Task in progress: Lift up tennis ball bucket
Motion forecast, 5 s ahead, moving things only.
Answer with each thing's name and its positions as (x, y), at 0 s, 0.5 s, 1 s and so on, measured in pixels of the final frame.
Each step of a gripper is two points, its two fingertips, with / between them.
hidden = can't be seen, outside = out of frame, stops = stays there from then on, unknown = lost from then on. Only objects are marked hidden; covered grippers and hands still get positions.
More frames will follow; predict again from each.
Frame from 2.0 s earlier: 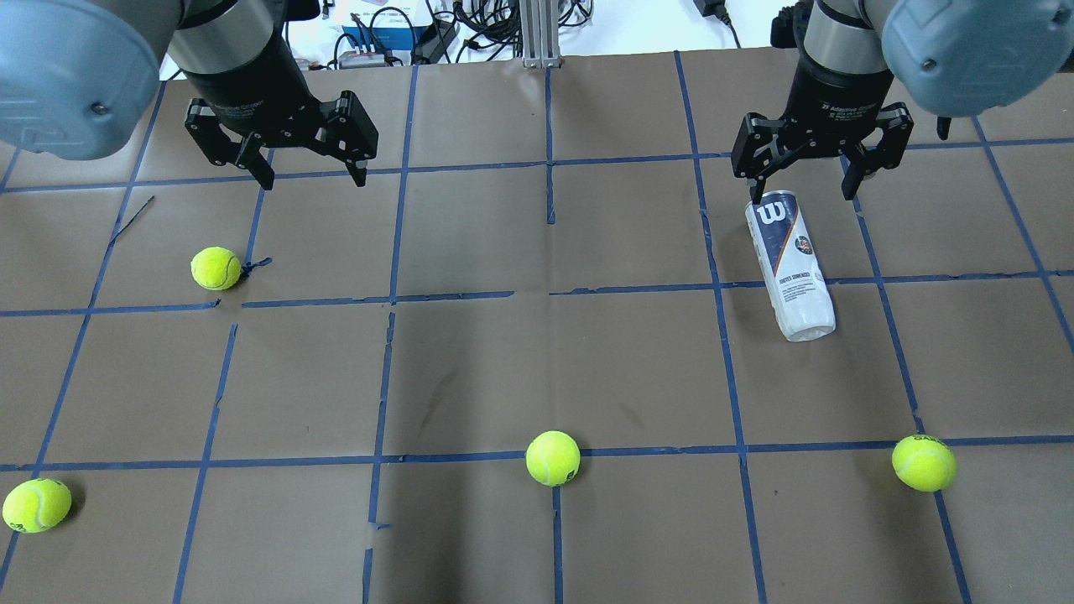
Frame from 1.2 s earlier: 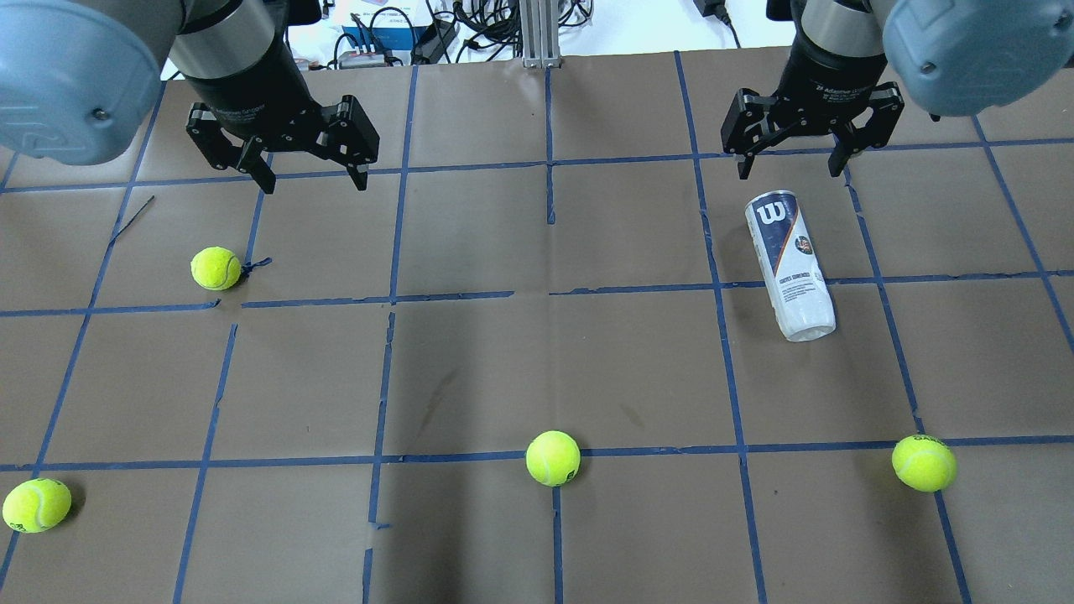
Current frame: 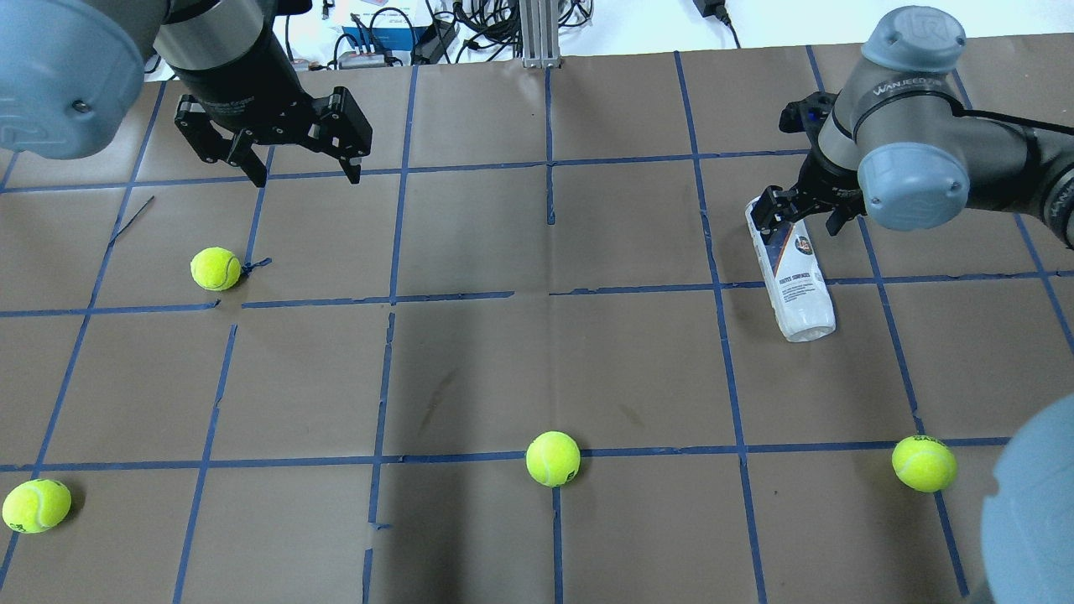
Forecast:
white and navy tennis ball can: (790, 265) (790, 265) (790, 264) (758, 246) (674, 211) (590, 175) (559, 175) (550, 193) (553, 204) stops
robot's right gripper: (769, 240)/(828, 230) (761, 258)/(816, 247) (766, 260)/(807, 251) (760, 232)/(801, 220) (670, 183)/(701, 153) (579, 184)/(592, 144) (542, 193)/(539, 152) (545, 210)/(537, 169) (554, 229)/(545, 179) (562, 202)/(558, 146) (635, 158)/(669, 110)

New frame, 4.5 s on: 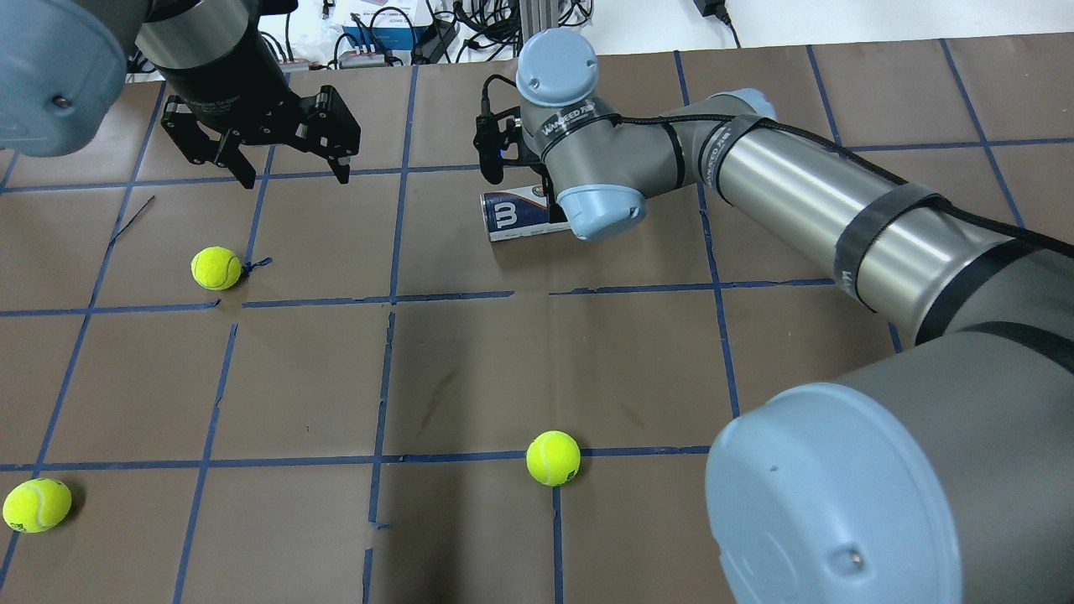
white and navy tennis ball can: (552, 205) (552, 205) (552, 205) (552, 205) (552, 205) (552, 205) (557, 203) (564, 199) (554, 186) (539, 153) (512, 150)
robot's left gripper: (257, 182)/(342, 177) (258, 182)/(343, 177) (261, 195)/(349, 194) (345, 173)/(414, 163) (408, 186)/(460, 173) (461, 211)/(505, 188) (480, 219)/(520, 193) (508, 211)/(531, 192) (526, 174)/(530, 170) (522, 126)/(525, 123) (506, 97)/(509, 96)
robot's right gripper: (562, 201)/(559, 145) (636, 157)/(671, 110) (710, 154)/(784, 142) (735, 148)/(819, 141) (743, 159)/(829, 155) (736, 161)/(821, 157) stops

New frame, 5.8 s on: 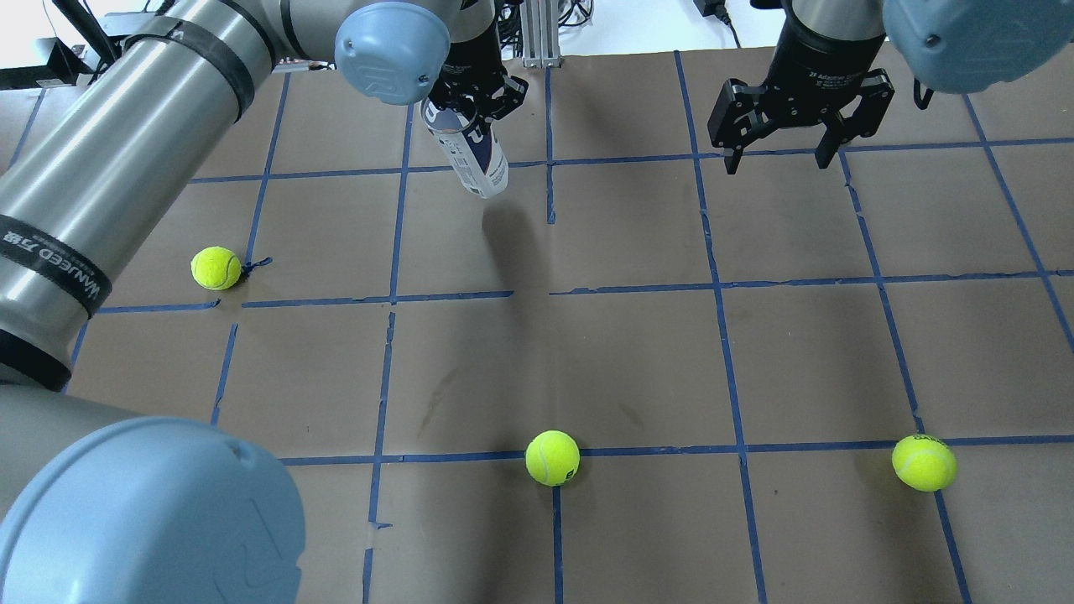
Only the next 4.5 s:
robot's left gripper: (478, 134)/(482, 134) (470, 151)/(484, 154) (442, 129)/(500, 141) (357, 112)/(439, 121) (257, 168)/(343, 166) (248, 169)/(334, 166) (247, 167)/(333, 165) (246, 166)/(331, 164) (243, 171)/(329, 167) (241, 177)/(327, 173)

